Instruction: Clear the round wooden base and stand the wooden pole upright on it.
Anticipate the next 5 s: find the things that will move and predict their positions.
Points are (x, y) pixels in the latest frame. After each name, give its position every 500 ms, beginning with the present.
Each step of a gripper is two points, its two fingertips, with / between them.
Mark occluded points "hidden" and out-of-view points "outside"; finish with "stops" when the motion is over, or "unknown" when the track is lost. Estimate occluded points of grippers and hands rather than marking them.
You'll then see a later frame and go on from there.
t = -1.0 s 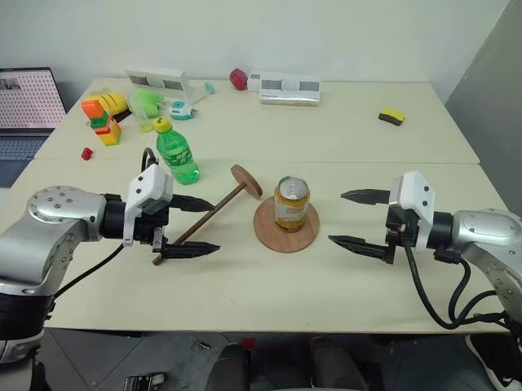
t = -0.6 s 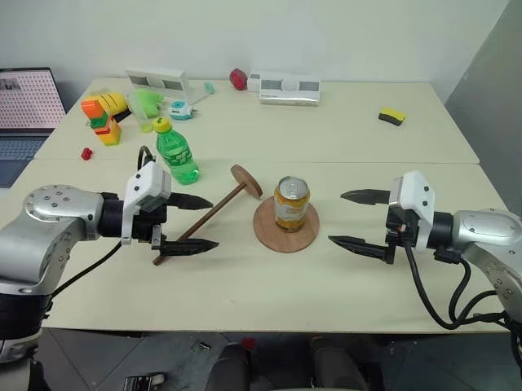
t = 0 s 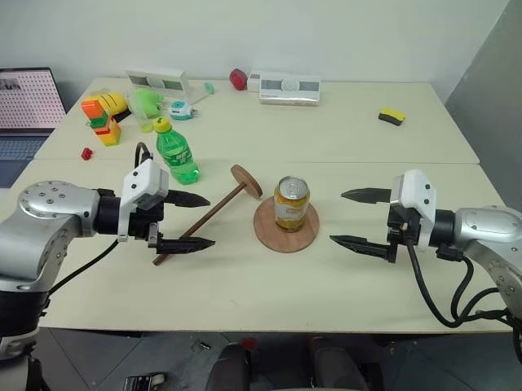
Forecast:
yellow drink can: (291, 204) (291, 204) (290, 201) (286, 201) (313, 181) (355, 155) (363, 158) (369, 158) stops
wooden pole with disc top: (212, 211) (212, 211) (212, 211) (211, 212) (209, 212) (206, 213) (201, 215) (206, 213) (208, 213) (205, 211) (202, 210)
left gripper: (210, 204)/(215, 242) (214, 200)/(219, 239) (217, 199)/(222, 239) (214, 202)/(219, 241) (214, 199)/(221, 238) (216, 193)/(225, 232) (219, 195)/(228, 234) (216, 192)/(226, 230) (200, 192)/(212, 222) (194, 206)/(203, 225) (188, 219)/(194, 227)
right gripper: (341, 195)/(329, 236) (329, 188)/(312, 223) (308, 195)/(287, 218) (291, 191)/(269, 212) (315, 175)/(294, 188) (358, 150)/(336, 157) (366, 155)/(343, 161) (378, 182)/(347, 196) (351, 192)/(338, 225) (334, 196)/(325, 232) (317, 200)/(312, 240)

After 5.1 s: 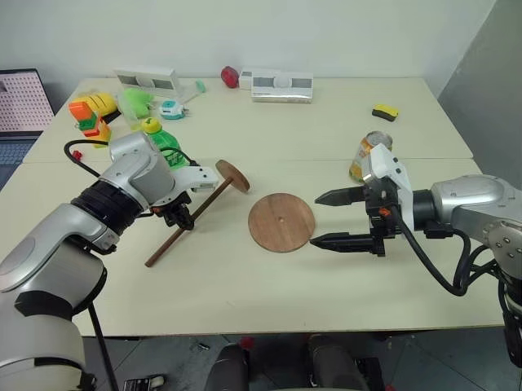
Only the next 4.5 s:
wooden pole with disc top: (201, 209) (212, 180) (244, 108) (281, 98) (295, 154) (294, 151) (298, 152) (289, 157) stops
left gripper: (187, 222)/(193, 228) (198, 197)/(201, 203) (245, 149)/(248, 155) (290, 147)/(293, 152) (296, 191)/(298, 197) (294, 187)/(296, 192) (297, 188)/(299, 193) (293, 192)/(295, 197) (287, 197)/(290, 207) (261, 191)/(268, 215)
right gripper: (314, 201)/(309, 241) (315, 196)/(309, 236) (322, 197)/(313, 236) (328, 203)/(317, 241) (332, 210)/(321, 248) (333, 215)/(321, 251) stops

